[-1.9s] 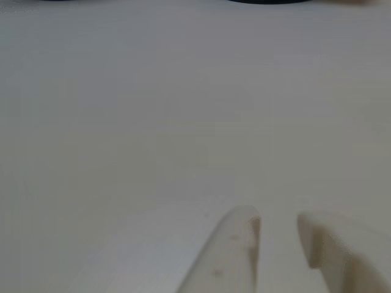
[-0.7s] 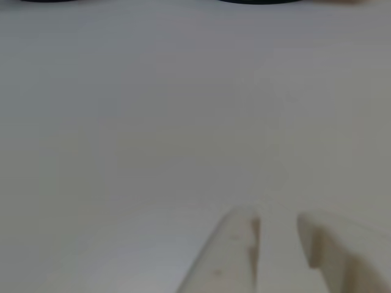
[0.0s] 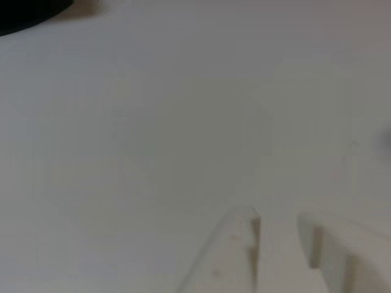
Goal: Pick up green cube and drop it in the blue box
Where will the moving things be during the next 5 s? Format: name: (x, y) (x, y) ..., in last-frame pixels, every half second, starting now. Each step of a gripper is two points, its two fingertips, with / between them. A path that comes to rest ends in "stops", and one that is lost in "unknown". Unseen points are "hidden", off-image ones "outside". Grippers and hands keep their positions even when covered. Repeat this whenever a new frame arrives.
green cube: hidden hidden (319, 289) (274, 287) (272, 284) (270, 282) (266, 227) (262, 137) (261, 115) (261, 112) (265, 79)
white robot gripper: (250, 211)/(304, 216) (250, 211)/(304, 216) (250, 211)/(304, 216) (250, 211)/(304, 216) (250, 211)/(304, 216) (250, 211)/(304, 216) (250, 211)/(304, 216) (250, 211)/(304, 216) (250, 211)/(304, 216) (250, 211)/(324, 213) (250, 211)/(379, 213)

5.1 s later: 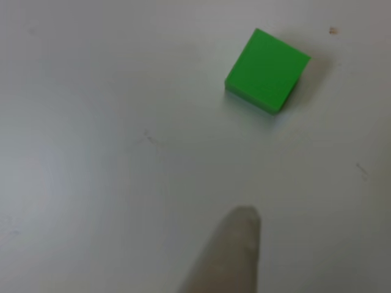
green cube: (266, 71) (296, 148) (326, 179) (336, 162) (332, 150) (312, 140) (314, 132) (316, 123) (330, 156) (343, 189) (349, 202)

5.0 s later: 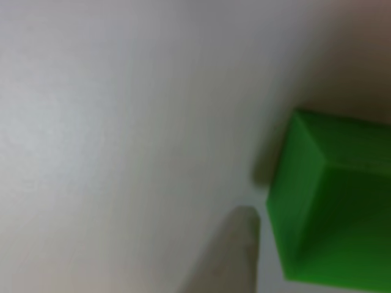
green cube: (349, 202) (358, 230) (347, 235) (333, 235) stops
white robot gripper: (250, 211)/(390, 220) (250, 211)/(390, 218) (250, 211)/(390, 215) (250, 211)/(388, 213) stops

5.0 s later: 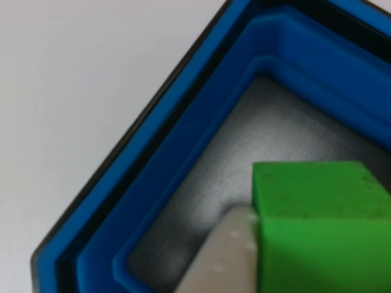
green cube: (330, 235) (294, 227) (258, 219) (232, 202) (226, 173) (227, 146) (228, 119) (230, 93) (234, 37) hidden hidden
white robot gripper: (250, 211)/(388, 212) (250, 211)/(389, 214) (250, 211)/(390, 216) (250, 211)/(390, 217) (250, 211)/(390, 217) (250, 211)/(390, 216) (250, 211)/(386, 215) (250, 211)/(360, 211) (250, 211)/(297, 217) stops

